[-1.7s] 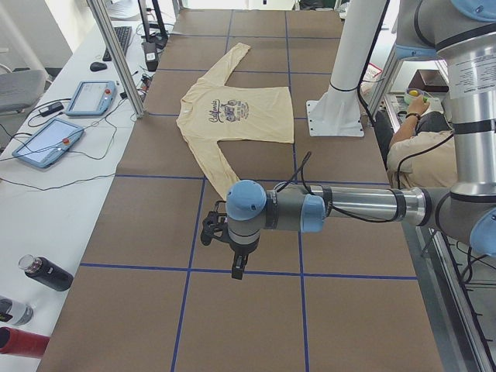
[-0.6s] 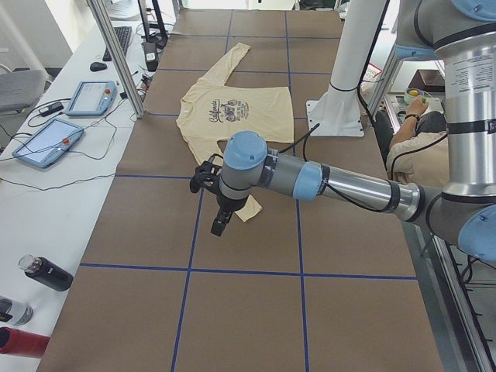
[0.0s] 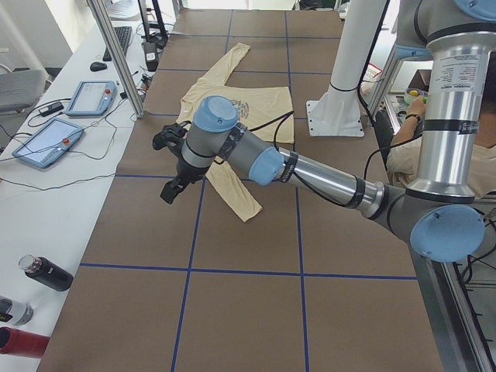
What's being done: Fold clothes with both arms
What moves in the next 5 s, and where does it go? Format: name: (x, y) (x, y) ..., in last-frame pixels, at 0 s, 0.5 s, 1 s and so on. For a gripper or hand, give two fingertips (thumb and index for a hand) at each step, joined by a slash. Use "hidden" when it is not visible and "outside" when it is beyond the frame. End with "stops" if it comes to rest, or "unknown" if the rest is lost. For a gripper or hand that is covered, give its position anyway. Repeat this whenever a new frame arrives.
robot's left gripper: (172, 202)/(193, 184) (158, 197)/(181, 180) (159, 196)/(181, 178) (162, 197)/(184, 178) stops
robot's right gripper: (245, 0)/outside (241, 4)/outside (239, 23)/(238, 17) (240, 37)/(239, 31) (240, 43)/(240, 37) (241, 46)/(240, 41) (240, 47)/(239, 43) (240, 46)/(239, 45) (238, 45)/(238, 45) (228, 43)/(228, 43) (213, 54)/(213, 54)

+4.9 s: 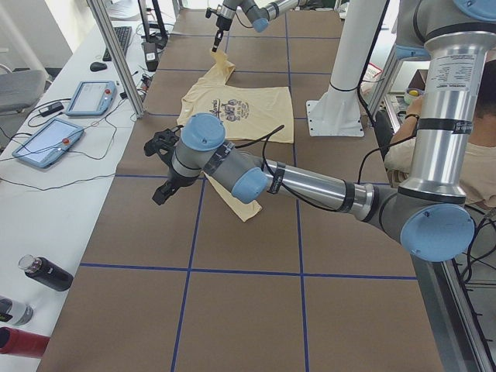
robot's left gripper: (162, 200)/(184, 182) (162, 201)/(184, 182) (162, 201)/(184, 182) (162, 202)/(184, 183) (162, 203)/(184, 184) (165, 196)/(187, 178) (185, 189)/(203, 171) (207, 197)/(220, 178) (227, 210)/(236, 191) (233, 217)/(239, 200) (237, 219)/(242, 205)
robot's right gripper: (214, 52)/(214, 52) (205, 72)/(205, 71) (198, 97)/(198, 97) (201, 112)/(201, 111) (197, 115)/(201, 111) (196, 100)/(204, 91) (201, 63)/(205, 55) (218, 28)/(218, 21) (237, 10)/(235, 3) (240, 7)/(238, 0) (240, 7)/(238, 0)

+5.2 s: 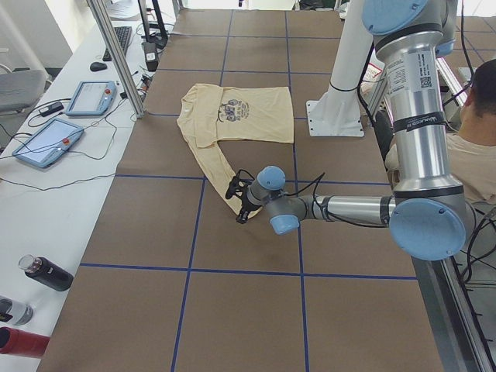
pale yellow long-sleeve shirt: (230, 126) (230, 126) (230, 126) (230, 126) (230, 126) (230, 125) (230, 123) (231, 120) (232, 116) stops
robot's left gripper: (238, 219)/(243, 207) (240, 221)/(244, 210) (240, 221)/(244, 212) (242, 220)/(245, 213) (243, 219)/(246, 214) (245, 211)/(245, 210) (239, 183)/(239, 183) (225, 125)/(225, 125) (211, 88)/(211, 88) (211, 69)/(211, 69) (217, 72)/(217, 72)

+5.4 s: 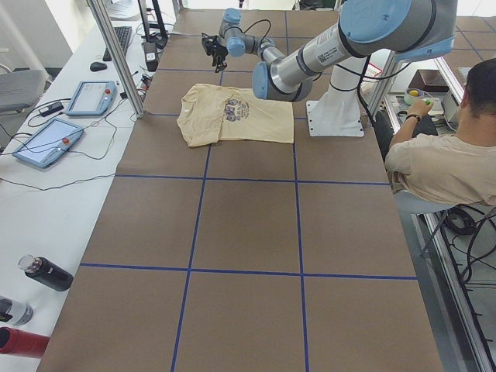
robot's left gripper: (216, 72)/(215, 68) (220, 73)/(217, 59) (224, 90)/(225, 76) (233, 115)/(238, 101) (247, 129)/(252, 114) (267, 139)/(270, 124) (283, 144)/(284, 130) (292, 143)/(292, 134) stops
robot's right gripper: (241, 8)/(239, 1) (240, 8)/(239, 1) (238, 16)/(238, 10) (248, 35)/(249, 30) (264, 55)/(266, 49) (273, 62)/(275, 55) stops

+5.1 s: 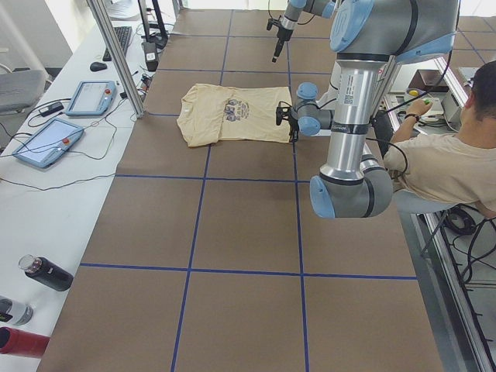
pale yellow long-sleeve shirt: (233, 115) (233, 115) (233, 115) (233, 114) (233, 114) (233, 114) (233, 114) (233, 114) (233, 114) (238, 113) (247, 111)
human hand on the left: (431, 103)/(425, 98) (432, 104)/(426, 99) (434, 104)/(427, 99) (435, 106)/(428, 101) (435, 108)/(429, 103) (434, 108)/(428, 103) (434, 108)/(427, 103) (433, 108)/(426, 103) (423, 113)/(418, 108) (420, 112)/(416, 108) (423, 106)/(418, 102)
human hand on the right: outside outside (431, 132)/(429, 129) (443, 119)/(443, 113) (459, 104)/(460, 93) (448, 113)/(448, 104) (438, 122)/(436, 116) (427, 130)/(424, 127) (424, 132)/(420, 128) stops
robot's left gripper: (291, 142)/(291, 136) (290, 143)/(290, 137) (291, 144)/(291, 138) (290, 139)/(290, 139) (290, 133)/(290, 133) (290, 130)/(290, 130) (291, 130)/(291, 129) (291, 130)/(291, 130) (291, 130)/(291, 130) (291, 130)/(291, 129) (292, 122)/(292, 122)
robot's right gripper: (273, 62)/(275, 55) (273, 62)/(275, 55) (273, 62)/(275, 55) (274, 63)/(276, 56) (278, 69)/(280, 62) (282, 83)/(283, 76) (284, 88)/(284, 83) (285, 90)/(285, 85) (285, 90)/(285, 87) (285, 89)/(285, 89) (284, 83)/(284, 83)

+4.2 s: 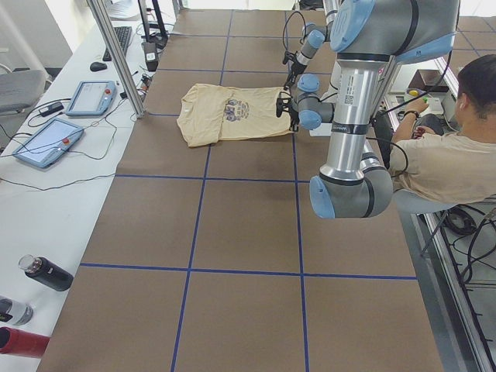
pale yellow long-sleeve shirt: (233, 114) (242, 112) (251, 110) (258, 108) (256, 110) (254, 112) (250, 113) (246, 114) stops
human hand on the left: (419, 115)/(415, 111) (422, 109)/(417, 105) (425, 103)/(419, 99) (427, 99)/(421, 94) (427, 102)/(421, 97) (428, 105)/(421, 100) (431, 105)/(425, 100) (437, 102)/(430, 97) stops
robot's left gripper: (291, 130)/(291, 130) (291, 128)/(291, 128) (296, 114)/(296, 113) (315, 94)/(315, 94) (300, 100)/(300, 100) (267, 108)/(267, 108) (251, 112)/(251, 112) (234, 124)/(234, 124) (229, 131)/(229, 131) (228, 132)/(228, 127) (235, 130)/(238, 115)
robot's right gripper: (285, 90)/(285, 88) (284, 88)/(284, 88) (287, 74)/(287, 74) (309, 53)/(309, 53) (296, 53)/(296, 53) (271, 61)/(271, 61) (253, 65)/(253, 64) (238, 73)/(238, 73) (231, 79)/(231, 78) (229, 80)/(231, 76) (231, 73)/(234, 64)

